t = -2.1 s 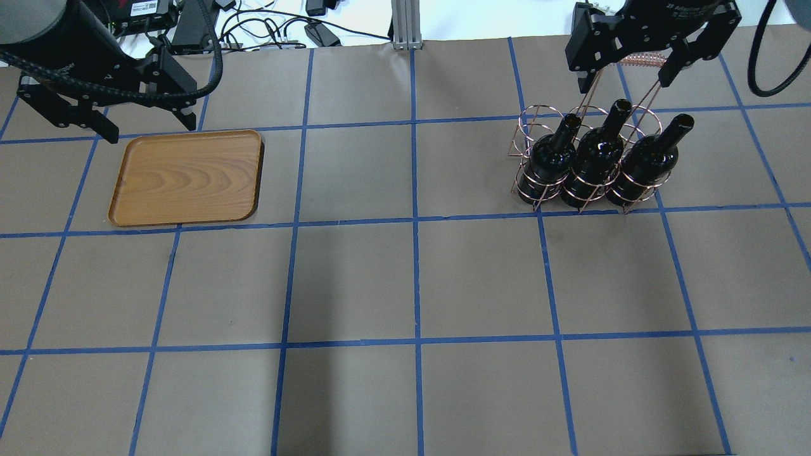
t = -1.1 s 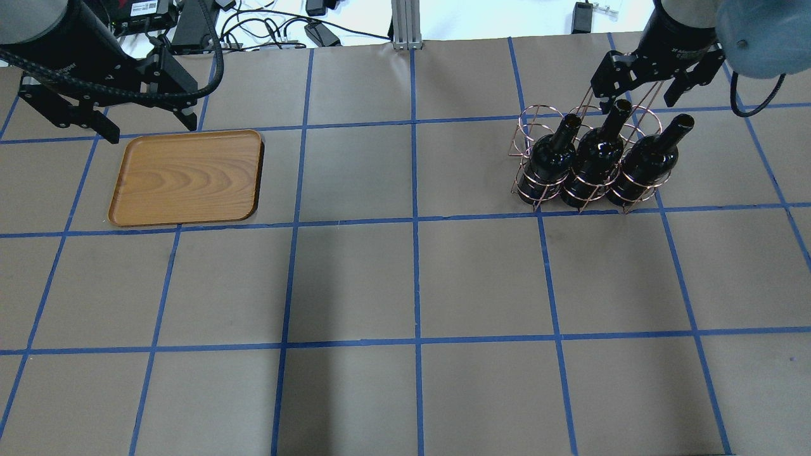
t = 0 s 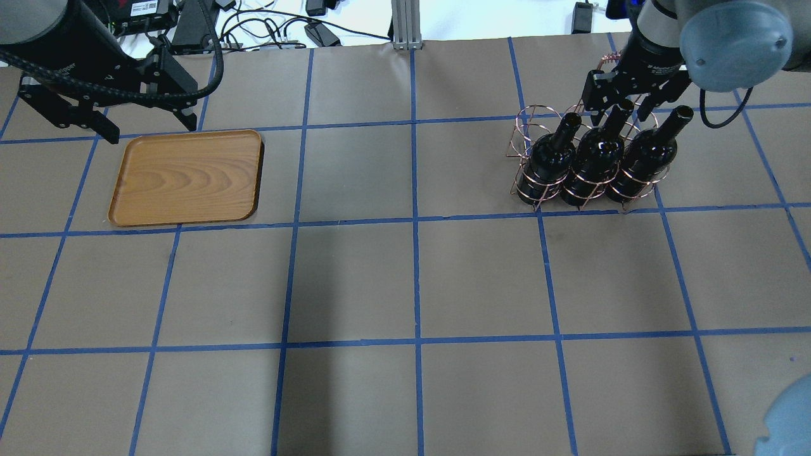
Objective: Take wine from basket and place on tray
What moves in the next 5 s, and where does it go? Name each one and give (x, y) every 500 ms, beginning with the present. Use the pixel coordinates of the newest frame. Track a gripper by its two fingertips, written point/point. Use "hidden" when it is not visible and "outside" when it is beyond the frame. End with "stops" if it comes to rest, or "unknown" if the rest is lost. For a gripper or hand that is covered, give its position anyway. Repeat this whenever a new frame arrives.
dark wine bottle: (597, 157) (597, 157) (597, 157) (597, 157) (597, 157) (597, 157) (606, 141) (638, 128) (540, 161) (433, 198) (381, 218)
robot's right gripper: (596, 119)/(643, 115) (602, 120)/(633, 117) (598, 120)/(630, 117) (595, 125)/(628, 122) (598, 128)/(627, 125) (604, 128)/(623, 126) (618, 108)/(639, 106) (663, 80)/(690, 76) (546, 121)/(575, 119) (411, 168)/(435, 168) (365, 190)/(387, 191)

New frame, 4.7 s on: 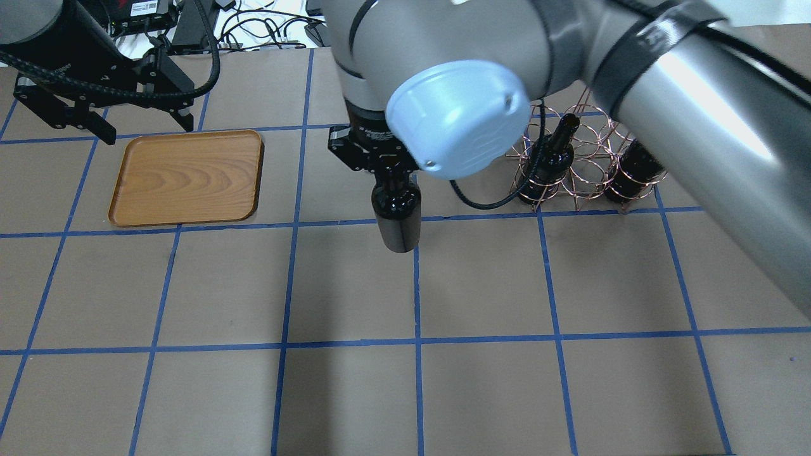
dark wine bottle: (397, 210) (376, 222) (374, 228) (374, 229) (374, 229) (374, 229) (374, 229) (372, 229) (358, 215) (337, 192) (256, 157)
robot's left gripper: (117, 139)/(189, 127) (117, 139)/(189, 127) (117, 140)/(189, 127) (118, 140)/(189, 127) (130, 140)/(200, 126) (231, 147)/(296, 135) (320, 183)/(379, 178) (338, 201)/(380, 198) (351, 203)/(370, 201) (317, 170)/(337, 169) (210, 113)/(229, 114)
robot's right gripper: (386, 178)/(409, 179) (361, 194)/(382, 195) (360, 204)/(380, 205) (357, 205)/(382, 206) (396, 155)/(458, 153) (548, 111)/(618, 96) (572, 118)/(642, 101) (575, 121)/(643, 105) stops

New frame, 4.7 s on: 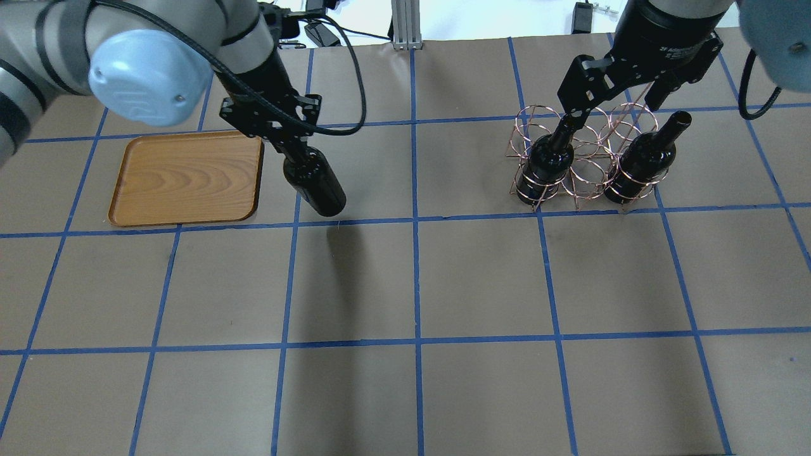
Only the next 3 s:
dark wine bottle: (312, 176) (227, 147) (167, 130) (161, 140) (160, 149) stops
robot's left gripper: (286, 151)/(305, 150) (176, 98)/(194, 100) (112, 102)/(129, 105) (100, 119)/(117, 121) (87, 116)/(123, 121) (69, 102)/(129, 104) (156, 123)/(226, 114)

